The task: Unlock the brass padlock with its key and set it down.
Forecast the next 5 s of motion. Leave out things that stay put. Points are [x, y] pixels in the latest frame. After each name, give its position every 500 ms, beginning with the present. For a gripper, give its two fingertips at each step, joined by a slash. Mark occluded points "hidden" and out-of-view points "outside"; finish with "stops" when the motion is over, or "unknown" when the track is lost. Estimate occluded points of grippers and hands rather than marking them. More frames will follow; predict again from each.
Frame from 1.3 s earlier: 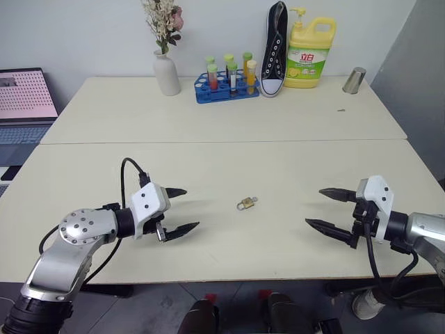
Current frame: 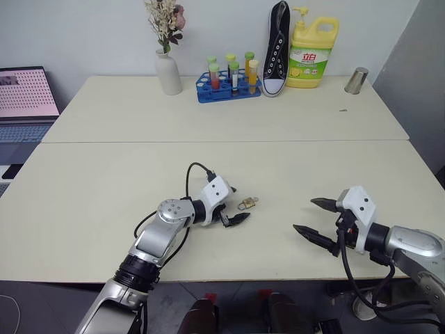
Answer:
brass padlock: [247, 203] [249, 203] [246, 203] [247, 194] [253, 193] [254, 195] stops
small silver key: [255, 200] [257, 200] [253, 201] [259, 192] [265, 192] [266, 195] [267, 198] stops
left gripper: [236, 190]/[250, 214] [248, 191]/[259, 210] [249, 196]/[255, 207] [257, 186]/[258, 199] [264, 185]/[264, 197] [265, 188]/[264, 200] [266, 191]/[265, 202] stops
right gripper: [310, 200]/[293, 225] [310, 202]/[292, 227] [310, 202]/[291, 226] [300, 191]/[284, 218] [273, 188]/[260, 213] [265, 190]/[257, 208] [264, 194]/[261, 203] [265, 197]/[264, 201] [264, 198]/[263, 201] [270, 192]/[265, 204] [268, 186]/[259, 208]

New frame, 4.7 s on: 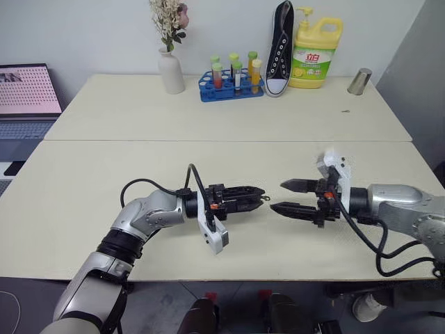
small silver key: [266, 198] [267, 199] [267, 198] [268, 197] [270, 197] [270, 197] [271, 197] [271, 197] [270, 198] [267, 203] [263, 208]
left gripper: [266, 191]/[264, 203] [266, 192]/[264, 203] [266, 191]/[264, 203] [261, 187]/[262, 205] [251, 168]/[255, 185] [250, 177]/[251, 182] [255, 189]/[254, 193] [255, 194]/[255, 198] [253, 197]/[254, 204] [242, 194]/[243, 216] [231, 192]/[232, 229]
right gripper: [280, 185]/[270, 206] [260, 186]/[252, 209] [256, 193]/[255, 200] [256, 193]/[255, 200] [258, 193]/[256, 200] [258, 193]/[256, 200] [259, 194]/[256, 202] [259, 194]/[257, 202] [259, 195]/[257, 202] [255, 200]/[253, 207] [251, 206]/[249, 213]

